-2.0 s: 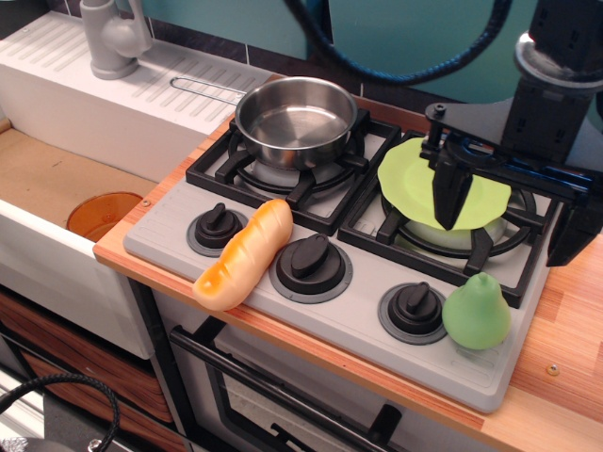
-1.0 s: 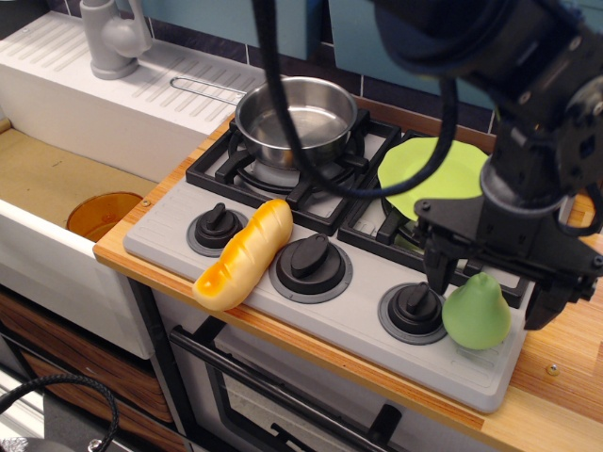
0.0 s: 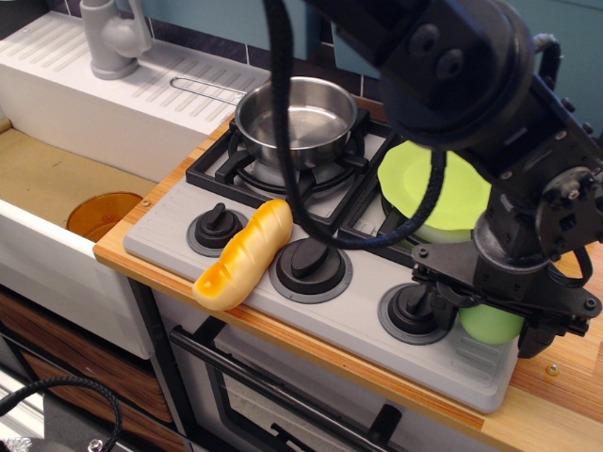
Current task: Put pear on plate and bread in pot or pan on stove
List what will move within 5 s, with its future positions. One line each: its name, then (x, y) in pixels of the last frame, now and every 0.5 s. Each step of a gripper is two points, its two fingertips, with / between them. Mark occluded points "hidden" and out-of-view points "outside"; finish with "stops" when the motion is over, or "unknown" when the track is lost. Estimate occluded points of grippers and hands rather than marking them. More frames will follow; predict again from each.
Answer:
green toy pear: (492, 310) (497, 296) (513, 239) (499, 135) (492, 160) (485, 184) (483, 199) (485, 182) (486, 165) (487, 158) (487, 158)
black robot gripper: (444, 327)/(526, 356) (449, 312)/(531, 343) (459, 249)/(548, 284) (450, 149)/(525, 180) (443, 183)/(518, 213) (436, 216)/(511, 246) (433, 234)/(514, 267) (434, 197)/(518, 234) (435, 160)/(522, 200) (406, 154)/(497, 198) (358, 169)/(451, 217)

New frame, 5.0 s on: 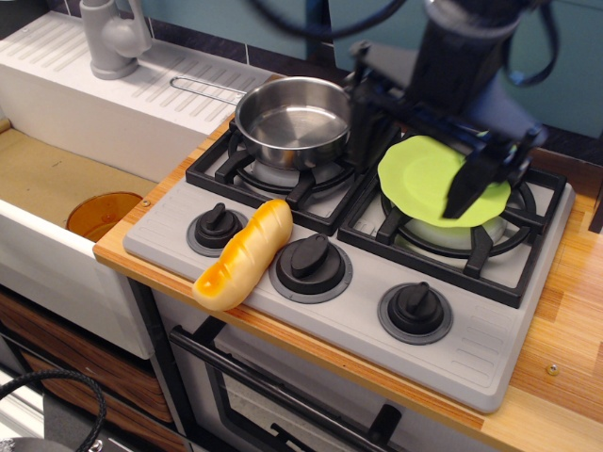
toy bread loaf: (245, 255) (245, 255) (245, 255) (245, 255) (245, 255) (239, 258) (235, 261) (235, 234) (236, 189) (246, 100) (277, 56)
black robot gripper: (358, 169)/(451, 217) (288, 205)/(370, 251) (235, 206)/(306, 264) (204, 198)/(273, 246) (200, 220)/(265, 263) (189, 246)/(254, 284) (191, 261)/(255, 290) (206, 236)/(258, 262) (210, 191)/(263, 215) (219, 97)/(271, 126) (253, 56)/(298, 80)

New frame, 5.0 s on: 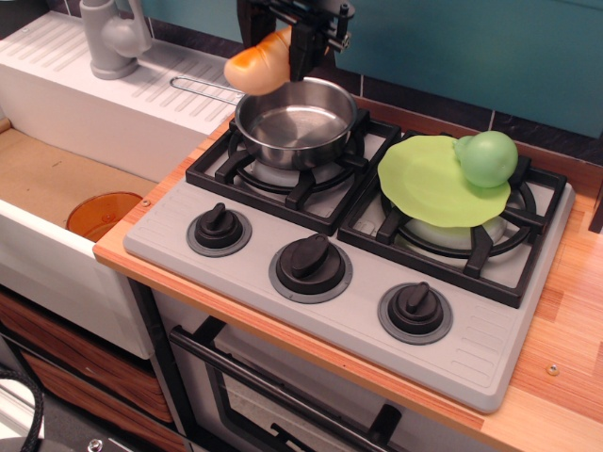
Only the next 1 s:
toy bread loaf: (277, 56) (281, 96) (285, 115)
black robot gripper: (253, 56)/(298, 80) (261, 89)/(306, 114) (261, 79)/(318, 111)

